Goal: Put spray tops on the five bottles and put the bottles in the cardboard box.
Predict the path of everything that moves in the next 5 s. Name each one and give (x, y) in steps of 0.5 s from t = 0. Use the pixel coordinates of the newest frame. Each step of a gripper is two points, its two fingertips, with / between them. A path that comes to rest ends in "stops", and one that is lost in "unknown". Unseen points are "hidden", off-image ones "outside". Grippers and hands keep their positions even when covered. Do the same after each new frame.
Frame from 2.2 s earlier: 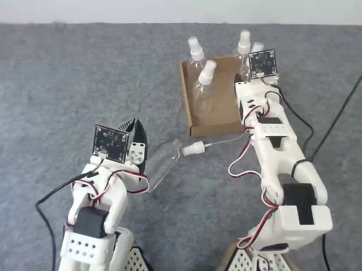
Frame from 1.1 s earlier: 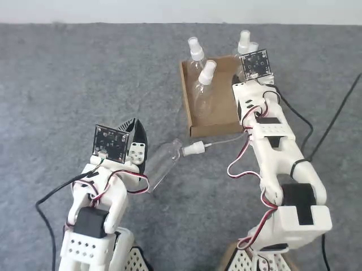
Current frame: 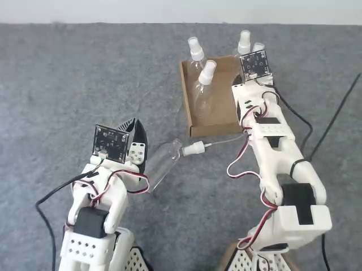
left gripper: (135, 118)/(138, 119) (134, 118)/(137, 119) (134, 117)/(137, 119) (134, 117)/(137, 119) (134, 117)/(137, 119) (134, 117)/(137, 119) (131, 118)/(135, 118) (112, 117)/(116, 117) (75, 112)/(79, 112) stops
right gripper: (238, 76)/(257, 74) (240, 70)/(261, 69) (241, 65)/(265, 63) (245, 62)/(270, 58) (234, 87)/(258, 79) (202, 149)/(222, 134) (187, 164)/(206, 149) (160, 159)/(182, 151) (150, 165)/(175, 163) (154, 169)/(174, 168) (157, 167)/(175, 160)

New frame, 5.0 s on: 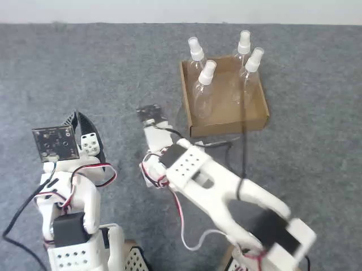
clear bottle without top: (166, 161) (196, 151) (277, 161) (312, 167) (314, 169) (316, 168) stops
white spray top with tube: (212, 144) hidden (212, 144) (212, 144) (212, 143) (214, 143) (215, 151) stops
left gripper: (75, 111)/(79, 112) (102, 115)/(106, 115) (159, 139)/(176, 145) (187, 146)/(208, 154) (187, 143)/(201, 149) (179, 144)/(188, 148) (161, 143)/(179, 150) (140, 127)/(163, 132) (136, 124)/(160, 127) (136, 124)/(159, 127) (148, 128)/(170, 133)
right gripper: (157, 167)/(175, 160) (191, 158)/(208, 146) (270, 167)/(288, 159) (304, 172)/(322, 165) (305, 173)/(323, 167) (307, 172)/(326, 166) (302, 172)/(324, 165) (273, 177)/(292, 171) (261, 182)/(275, 177) (259, 185)/(271, 180) (259, 185)/(271, 181)

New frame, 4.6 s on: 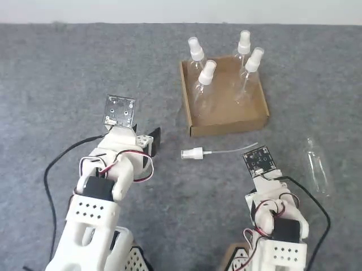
white spray top with tube: (215, 151) (215, 151) (215, 151) (215, 150) (215, 146) (215, 146) (215, 147) (214, 147) (213, 149) (212, 151) (214, 159)
left gripper: (136, 124)/(159, 127) (151, 129)/(173, 134) (165, 134)/(186, 141) (178, 139)/(199, 148) (188, 146)/(207, 155) (187, 149)/(198, 156) (184, 150)/(191, 156) (178, 150)/(185, 155) (168, 148)/(177, 154) (158, 147)/(168, 152) (168, 148)/(178, 153)

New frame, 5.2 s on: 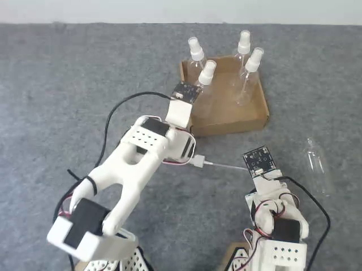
white spray top with tube: (215, 164) (219, 160) (219, 160) (219, 160) (219, 160) (219, 159) (218, 155) (212, 145) (213, 146) (218, 147) (218, 148)
left gripper: (177, 148)/(186, 154) (183, 155)/(191, 161) (183, 155)/(191, 161) (179, 153)/(187, 158) (175, 150)/(183, 155) (175, 148)/(186, 153) (191, 148)/(211, 156) (169, 148)/(186, 159) (179, 148)/(196, 161) (189, 154)/(200, 163) (194, 159)/(200, 166)

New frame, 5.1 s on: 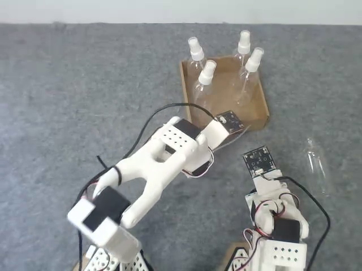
white spray top with tube: (217, 148) (201, 124) (118, 99) (137, 117) (145, 125) (143, 129) (138, 137) (142, 139) (136, 140) (113, 146) (108, 147)
left gripper: (193, 160)/(200, 167) (166, 150)/(173, 156) (115, 134)/(124, 134) (138, 143)/(148, 142) (142, 135)/(151, 136) (138, 132)/(146, 134) (135, 137)/(143, 141) (135, 135)/(142, 139) (135, 141)/(142, 145) (108, 143)/(116, 146) (93, 146)/(108, 152)

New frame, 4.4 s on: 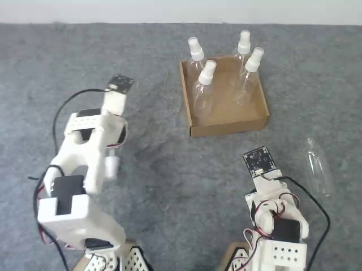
white spray top with tube: (114, 146) (109, 147) (103, 148) (101, 150) (107, 152) (127, 144) (143, 129) (143, 132) (138, 134) (127, 144) (122, 150)
left gripper: (111, 142)/(118, 145) (96, 146)/(109, 151) (81, 149)/(100, 157) (77, 154)/(99, 164) (92, 160)/(109, 171) (120, 155)/(131, 158) (142, 143)/(156, 140) (138, 134)/(152, 132) (131, 126)/(138, 128) (121, 136)/(127, 138) (123, 144)/(133, 153)

